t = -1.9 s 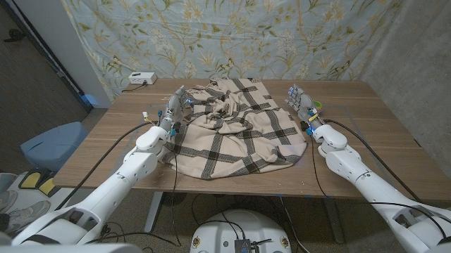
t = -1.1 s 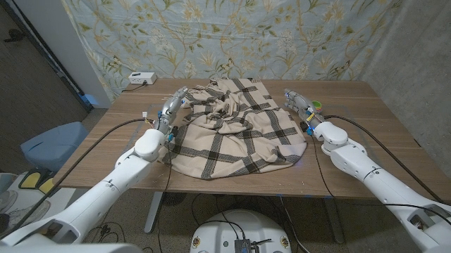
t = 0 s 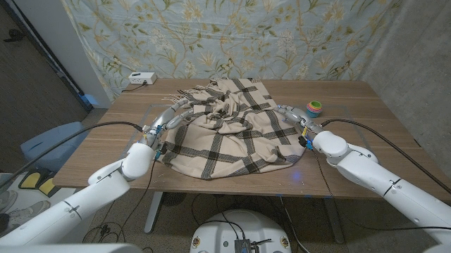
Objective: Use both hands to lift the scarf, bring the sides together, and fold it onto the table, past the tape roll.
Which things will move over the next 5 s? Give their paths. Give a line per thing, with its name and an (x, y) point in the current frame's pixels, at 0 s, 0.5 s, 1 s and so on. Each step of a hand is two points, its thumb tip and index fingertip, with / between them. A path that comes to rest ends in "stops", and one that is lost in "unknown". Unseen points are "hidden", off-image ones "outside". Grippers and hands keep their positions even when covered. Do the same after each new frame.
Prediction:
left robot hand: (193, 111)/(188, 100) (195, 118)/(188, 108) (190, 125)/(186, 113) (189, 126)/(185, 114) (188, 127)/(184, 115) (189, 127)/(185, 115) (190, 126)/(186, 115) (191, 126)/(187, 115) (195, 130)/(190, 117) (196, 139)/(191, 122) (193, 147)/(193, 129)
right robot hand: (283, 120)/(274, 108) (276, 119)/(274, 112) (271, 126)/(277, 120) (270, 134)/(279, 127) (269, 143)/(280, 134) (265, 147)/(279, 140) (267, 154)/(272, 144) (267, 155)/(269, 142) (281, 145)/(283, 133) (295, 124)/(295, 114) (309, 119)/(308, 107)

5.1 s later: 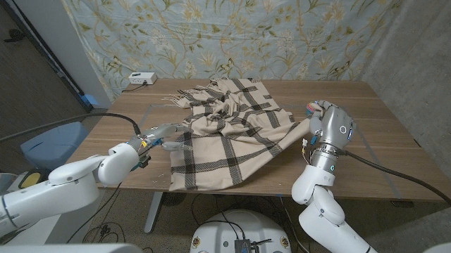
beige plaid scarf: (232, 132) (235, 133) (237, 134) (237, 132) (239, 127) (242, 124) (249, 124) (250, 116) (245, 107) (236, 99) (232, 96)
left robot hand: (192, 148)/(193, 130) (196, 164)/(199, 139) (192, 173)/(197, 149) (192, 168)/(194, 148) (190, 159)/(194, 149) (191, 149)/(192, 141) (193, 134)/(195, 127) (190, 108)/(191, 101) (181, 84)/(182, 77) (173, 71)/(172, 66) (164, 66)/(165, 59)
right robot hand: (311, 118)/(310, 106) (321, 116)/(321, 105) (325, 115)/(324, 104) (325, 114)/(325, 103) (330, 113)/(329, 103) (338, 111)/(338, 100) (347, 106)/(346, 95) (340, 95)/(340, 85) (328, 80)/(328, 71) (318, 66)/(318, 56) (310, 54)/(310, 45)

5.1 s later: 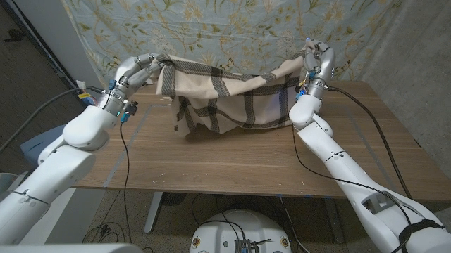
beige plaid scarf: (231, 96) (226, 93) (222, 91) (218, 90) (215, 89) (214, 97) (214, 107) stops
left robot hand: (163, 65)/(164, 58) (156, 59)/(157, 53) (155, 58)/(154, 50) (153, 57)/(151, 48) (152, 56)/(149, 46) (150, 61)/(144, 46) (146, 68)/(136, 48) (149, 76)/(142, 58) (160, 85)/(152, 68) (171, 93)/(162, 78) (178, 102)/(170, 86)
right robot hand: (309, 52)/(309, 43) (300, 45)/(301, 36) (291, 45)/(292, 36) (283, 46)/(284, 36) (274, 47)/(275, 38) (269, 52)/(268, 42) (272, 57)/(268, 45) (274, 61)/(271, 49) (269, 69)/(266, 59) (265, 77)/(261, 69) (260, 85)/(258, 78)

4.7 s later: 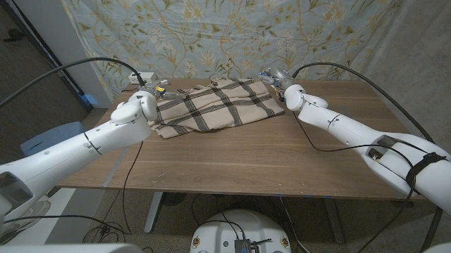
beige plaid scarf: (214, 107) (214, 107) (214, 107) (214, 107) (213, 107) (213, 107) (213, 106) (213, 106) (217, 104) (223, 102) (225, 101)
left robot hand: (175, 97)/(166, 82) (180, 106)/(173, 89) (186, 115)/(179, 96) (188, 125)/(186, 103) (185, 133)/(191, 111) (188, 132)/(189, 115) (190, 126)/(188, 112) (190, 121)/(189, 107) (191, 104)/(191, 90) (197, 91)/(198, 76) (200, 87)/(202, 71)
right robot hand: (263, 80)/(259, 73) (258, 89)/(256, 82) (253, 97)/(253, 90) (248, 104)/(250, 97) (245, 105)/(248, 99) (244, 105)/(247, 100) (244, 106)/(247, 100) (244, 106)/(247, 100) (243, 108)/(247, 102) (239, 111)/(242, 104) (236, 112)/(239, 105)

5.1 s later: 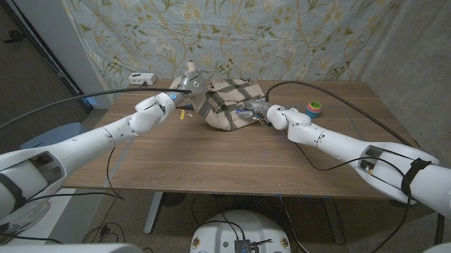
beige plaid scarf: (225, 101) (225, 101) (225, 101) (225, 101) (227, 97) (226, 84) (231, 84) (237, 92) (238, 100) (238, 106) (239, 107)
left robot hand: (201, 86)/(203, 71) (201, 86)/(203, 71) (201, 86)/(204, 71) (205, 86)/(208, 71) (222, 78)/(227, 63) (234, 53)/(239, 38) (245, 50)/(251, 36) (254, 55)/(260, 39) (253, 56)/(257, 35) (248, 58)/(250, 34) (237, 63)/(236, 39)
right robot hand: (236, 112)/(239, 105) (236, 112)/(239, 105) (236, 112)/(239, 105) (235, 113)/(238, 106) (231, 116)/(233, 109) (231, 118)/(233, 110) (233, 119)/(235, 110) (237, 120)/(238, 110) (237, 120)/(240, 110) (239, 116)/(242, 105) (244, 105)/(246, 95)

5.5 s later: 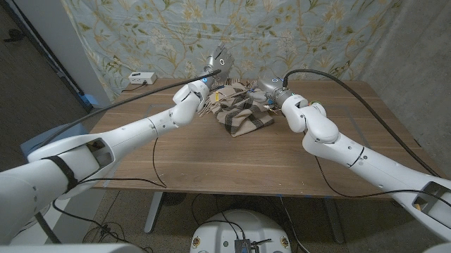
left robot hand: (225, 67)/(223, 44) (223, 76)/(220, 57) (221, 85)/(218, 69) (221, 89)/(220, 75) (222, 93)/(222, 81) (221, 90)/(222, 79) (224, 74)/(224, 63) (228, 66)/(229, 54) (234, 71)/(237, 57) (238, 79)/(242, 65) (239, 84)/(243, 72)
right robot hand: (249, 93)/(249, 84) (252, 92)/(256, 83) (255, 91)/(261, 82) (255, 91)/(260, 82) (254, 91)/(260, 83) (255, 91)/(260, 83) (257, 91)/(261, 83) (259, 91)/(264, 83) (262, 92)/(267, 85) stops

